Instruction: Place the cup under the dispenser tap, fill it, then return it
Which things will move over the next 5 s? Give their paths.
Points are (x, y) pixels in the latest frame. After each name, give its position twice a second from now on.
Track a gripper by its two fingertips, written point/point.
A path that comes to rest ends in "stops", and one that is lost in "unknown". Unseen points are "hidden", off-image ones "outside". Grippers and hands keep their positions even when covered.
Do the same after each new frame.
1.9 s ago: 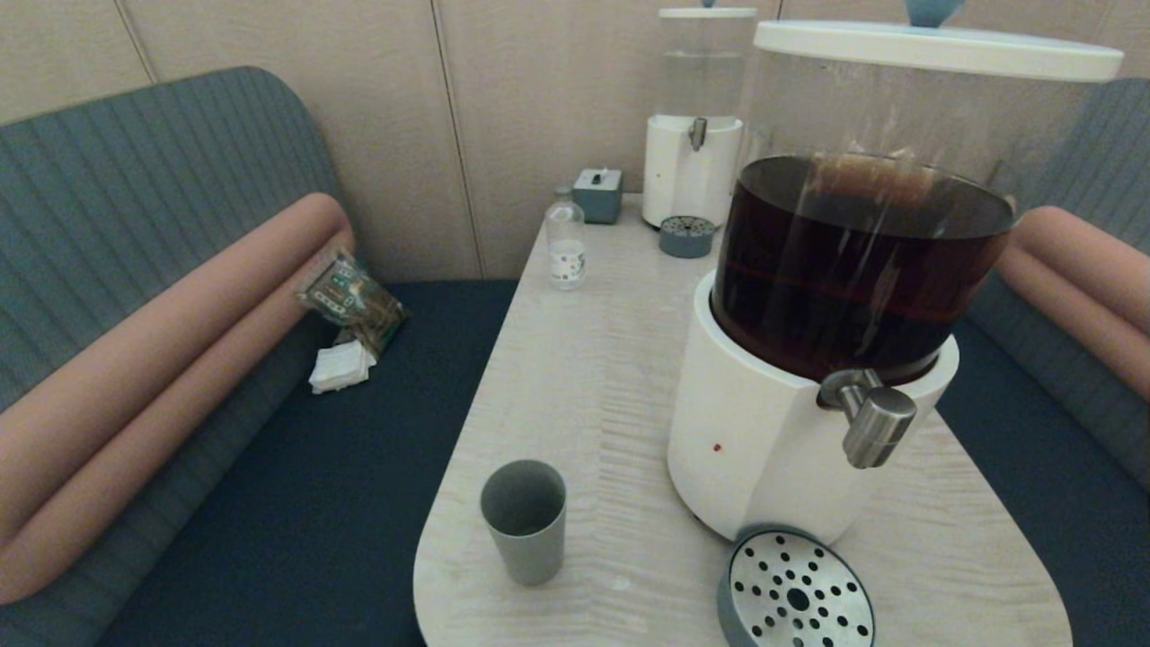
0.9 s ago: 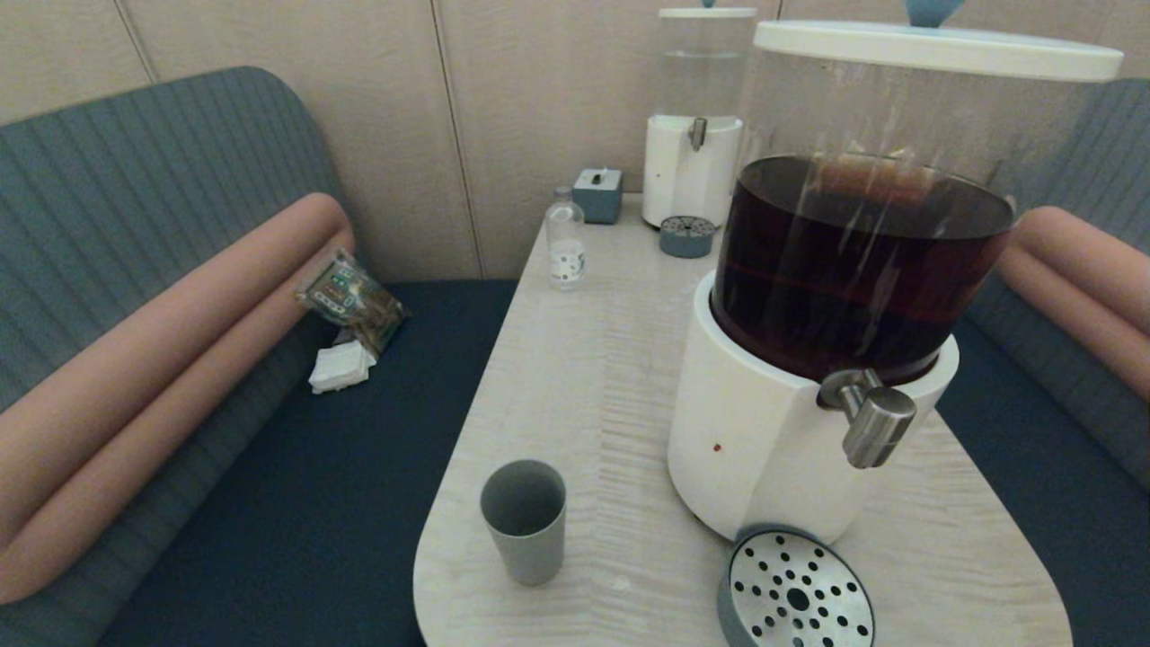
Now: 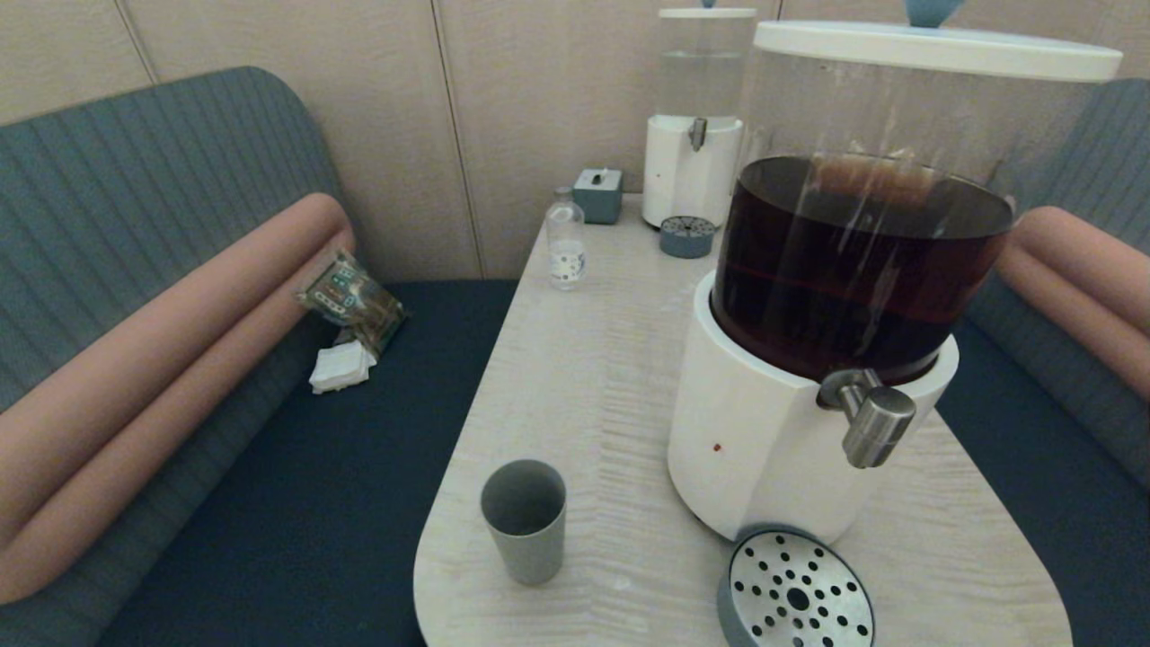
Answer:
robot's left gripper: outside (147, 423)/(188, 437) (291, 459)/(334, 501) (353, 462)/(391, 566) (404, 482)/(429, 582) (440, 479)/(459, 570) (483, 463)/(500, 547) (517, 458)/(535, 539) (528, 473)/(544, 561) (539, 478)/(554, 570) (545, 490)/(556, 559)

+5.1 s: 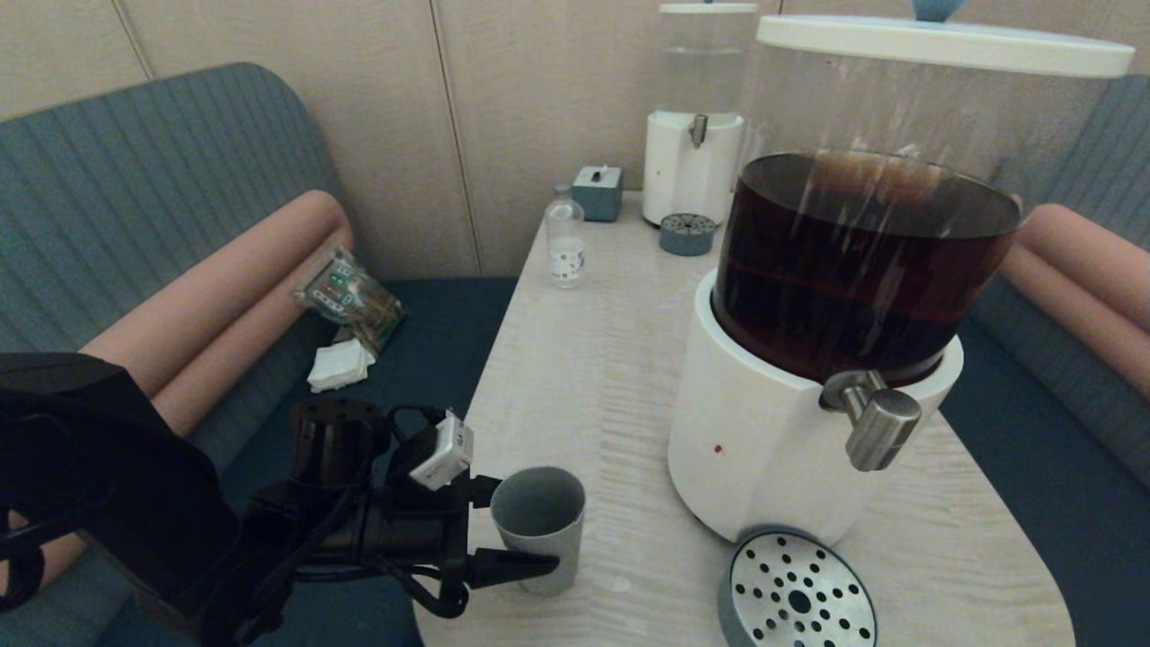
gray cup: (539, 528) (539, 523) (568, 462) (647, 486) (726, 511) (776, 532) (785, 544) (791, 552) (799, 559) (807, 560) (812, 560)
robot's left gripper: (546, 493)/(556, 552) (544, 490)/(554, 545) (578, 428)/(589, 488) (677, 422)/(701, 491) (726, 473)/(754, 546) (772, 490)/(804, 561) (774, 501)/(804, 567) (774, 506)/(804, 571) (782, 516)/(813, 584) (785, 521)/(816, 588) (780, 515)/(823, 609)

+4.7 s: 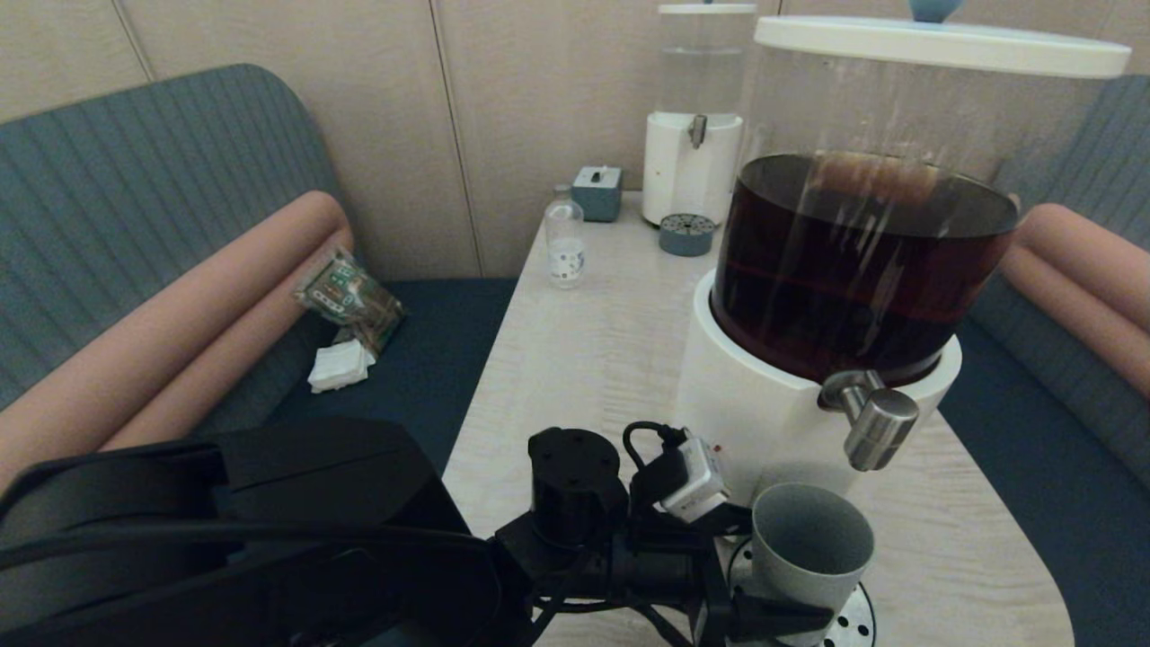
robot's left gripper: (781, 520)/(818, 599) (779, 513)/(827, 616) (768, 524)/(819, 641) (758, 527)/outside (727, 521)/(778, 642) (715, 506)/(759, 591) (739, 536)/(741, 538) (744, 553)/(745, 555) (755, 571)/(756, 573) (762, 576)/(763, 578) (765, 582)/(766, 585)

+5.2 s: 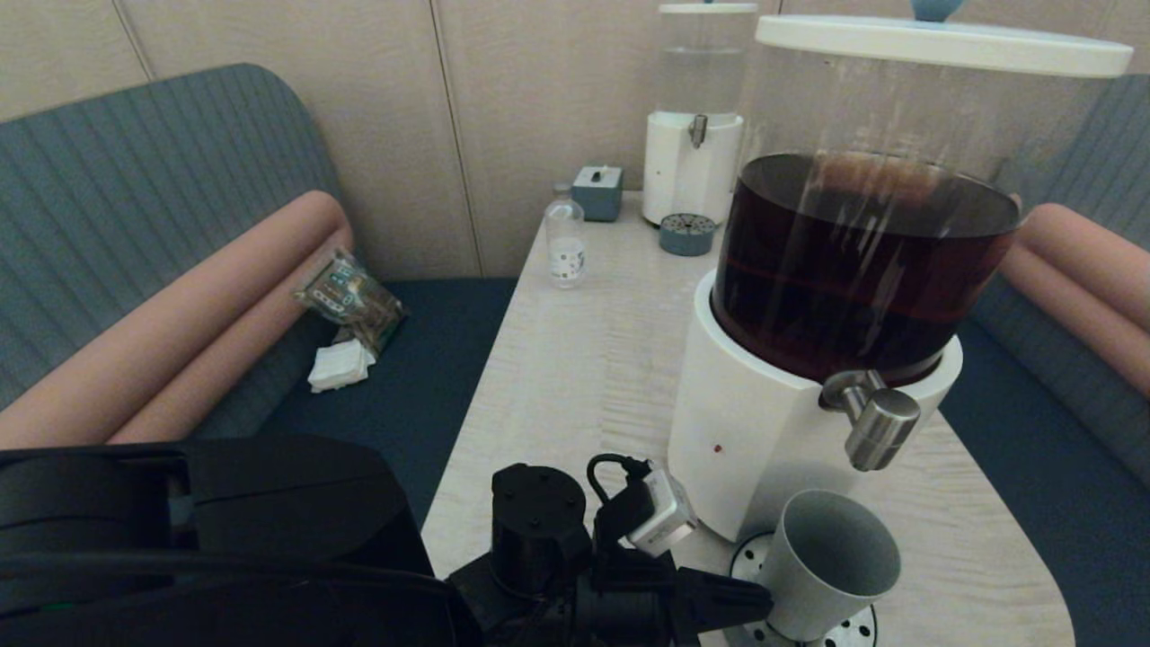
robot's left gripper: (763, 587)/(764, 589) (755, 594)/(756, 597) (695, 474)/(696, 476) (347, 227)/(348, 227) outside outside outside outside outside outside outside

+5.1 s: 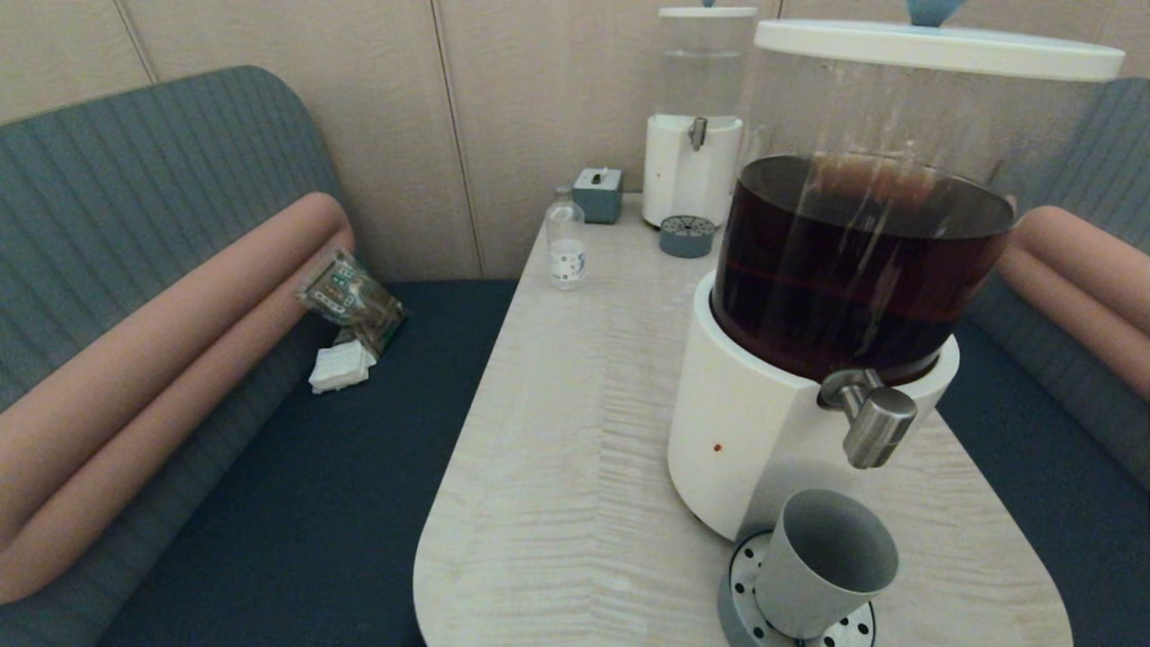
robot's right gripper: outside outside outside outside (1093, 339)/(1095, 340) (992, 387)/(994, 387) (951, 383)/(953, 383) (942, 395)/(944, 394) (918, 401)/(920, 401) (897, 399)/(898, 399) (887, 396)/(889, 396)

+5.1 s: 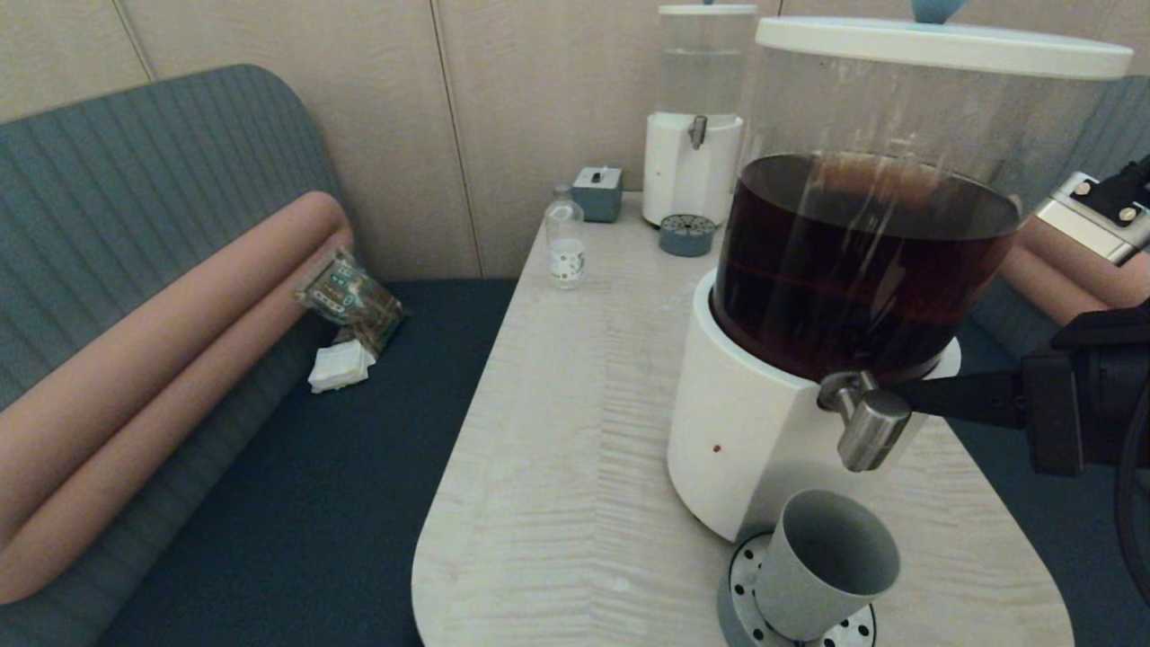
robot's right gripper: (885, 395)/(887, 394) (874, 380)/(876, 379) (865, 388)/(867, 387) (861, 385)/(862, 385) (866, 385)/(868, 384) (865, 390)/(866, 390) (868, 395)/(869, 394) (903, 384)/(903, 383) (1016, 401)/(1016, 400) outside outside

